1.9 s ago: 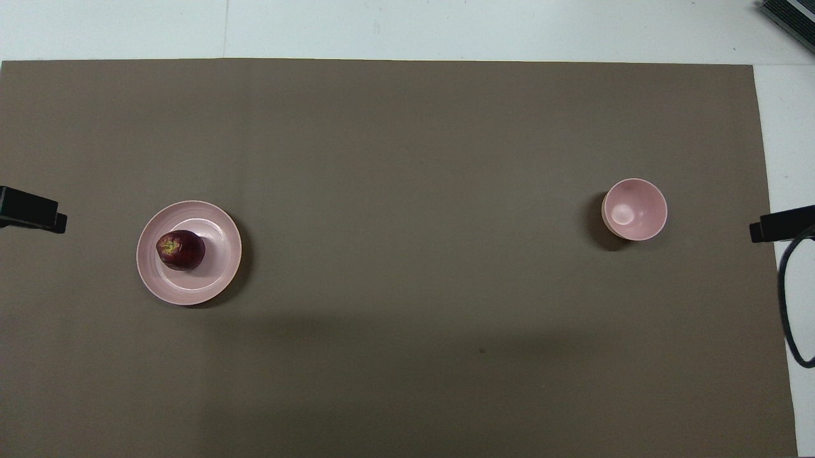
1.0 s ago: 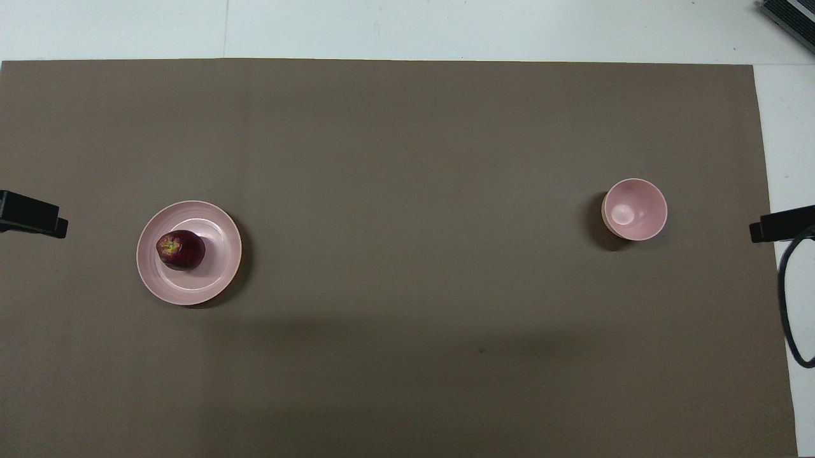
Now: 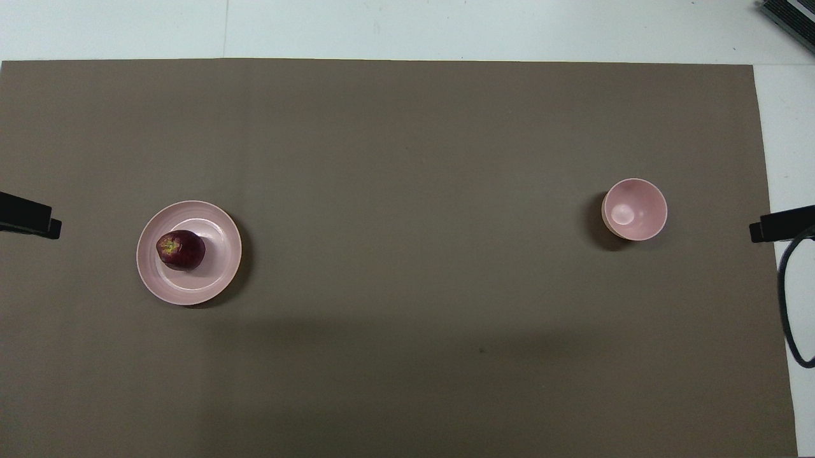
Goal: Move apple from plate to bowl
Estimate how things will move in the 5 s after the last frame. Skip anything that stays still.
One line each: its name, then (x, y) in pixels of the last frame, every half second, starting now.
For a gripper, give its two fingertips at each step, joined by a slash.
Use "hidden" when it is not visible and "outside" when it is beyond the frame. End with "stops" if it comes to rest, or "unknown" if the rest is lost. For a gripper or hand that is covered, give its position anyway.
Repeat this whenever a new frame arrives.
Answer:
dark red apple: (181, 249) (181, 249) (181, 249) (181, 249) (181, 249) (181, 249) (181, 249) (181, 249) (181, 248) (189, 241) (223, 229)
robot's left gripper: (51, 229)/outside (58, 231)/outside (95, 237)/(27, 236) (118, 240)/(57, 239) (127, 244)/(71, 240) (166, 248)/(116, 243) (197, 246)/(151, 244) (202, 248)/(156, 245) (199, 249)/(163, 247) (202, 236)/(166, 238) (239, 220)/(204, 231)
robot's right gripper: outside/(759, 233) outside/(759, 233) outside/(759, 233) outside/(759, 233) outside/(760, 233) outside/(759, 233) outside/(767, 233) outside/(757, 240) outside/(749, 245) stops

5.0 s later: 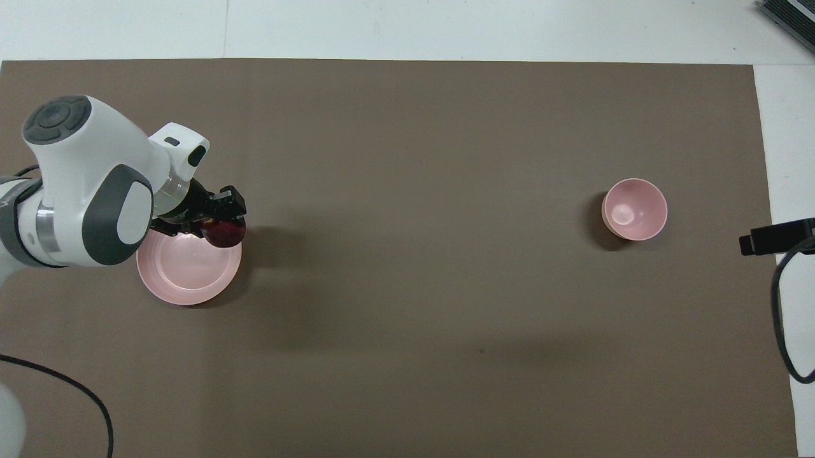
dark red apple: (223, 229) (235, 226) (319, 225) (336, 229) (423, 253) (447, 256) (471, 259) (480, 261) (491, 273) (524, 311) (544, 333)
robot's left gripper: (238, 220)/(203, 231) (280, 212)/(250, 236) (330, 207)/(305, 240) (386, 226)/(360, 261) (438, 232)/(414, 274) (466, 233)/(444, 279) (485, 233)/(463, 282) (496, 238)/(473, 288) (518, 260)/(492, 310) (539, 285)/(510, 333) (564, 312)/(532, 360)
robot's right gripper: outside/(748, 246) outside/(748, 246) outside/(748, 246) outside/(748, 246) outside/(746, 262) outside/(757, 299) (702, 294)/(655, 300) (623, 296)/(593, 292) (578, 300)/(550, 288) (577, 319)/(549, 308) (568, 333)/(539, 321)

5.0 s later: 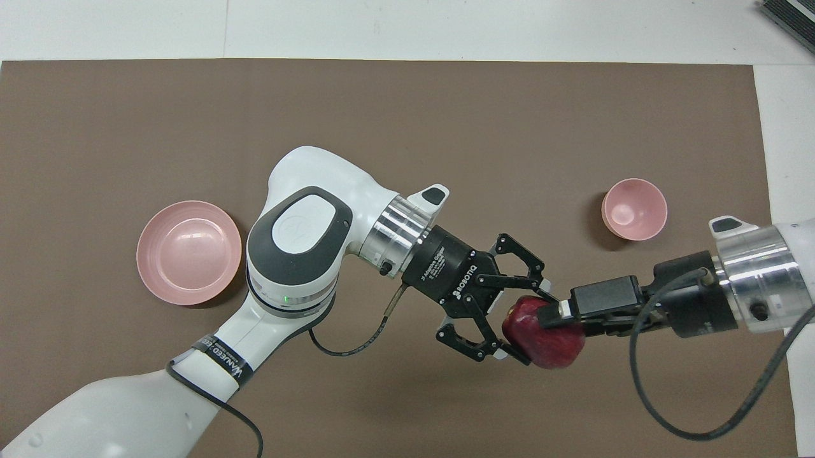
dark red apple: (544, 332) (564, 357) (569, 363) (573, 368) (573, 368) (575, 365) (586, 356) (611, 331) (619, 271) (629, 230) (637, 215)
robot's left gripper: (564, 311)/(531, 360) (581, 333)/(546, 380) (592, 345)/(555, 391) (591, 344)/(555, 390) (592, 344)/(556, 390) (591, 345)/(555, 391) (588, 321)/(544, 379) (498, 273)/(456, 315) (385, 238)/(342, 264) (307, 188)/(262, 210) (218, 151)/(167, 172)
robot's right gripper: (568, 333)/(539, 320) (573, 349)/(544, 337) (584, 361)/(556, 348) (585, 367)/(557, 356) (586, 372)/(557, 362) (585, 375)/(557, 364) (600, 364)/(566, 355) (634, 338)/(597, 338) (653, 266)/(611, 276) (650, 222)/(611, 240) (665, 208)/(628, 227)

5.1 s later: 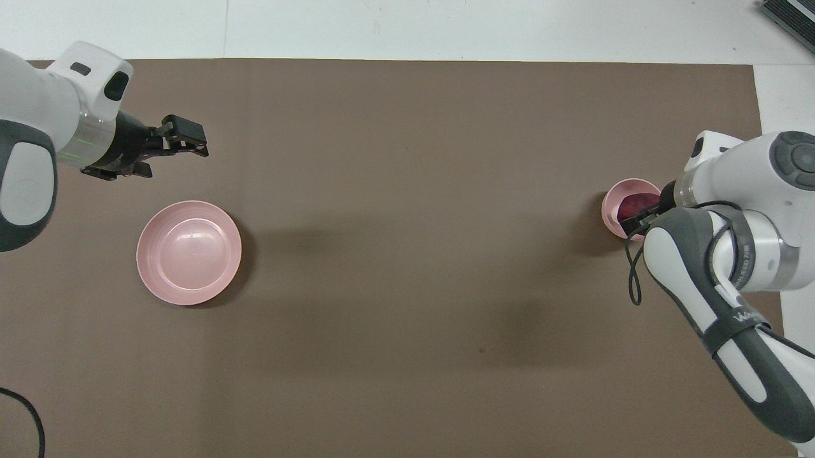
robot's left gripper: (201, 150)/(149, 169) (164, 187)/(105, 195) (156, 197)/(96, 205) (152, 198)/(91, 206) (109, 183)/(45, 189) (93, 180)/(27, 184) (86, 181)/(19, 187) (83, 181)/(16, 187) (82, 181)/(15, 187) (78, 202)/(9, 207) (52, 213)/outside
robot's right gripper: (664, 207)/(628, 225) (666, 209)/(630, 227) (663, 214)/(628, 231) (662, 211)/(627, 228) (659, 206)/(623, 223) (663, 201)/(622, 221) (671, 184)/(626, 202) (712, 200)/(655, 208) (807, 225)/(736, 227) outside/(753, 237) outside/(748, 257)

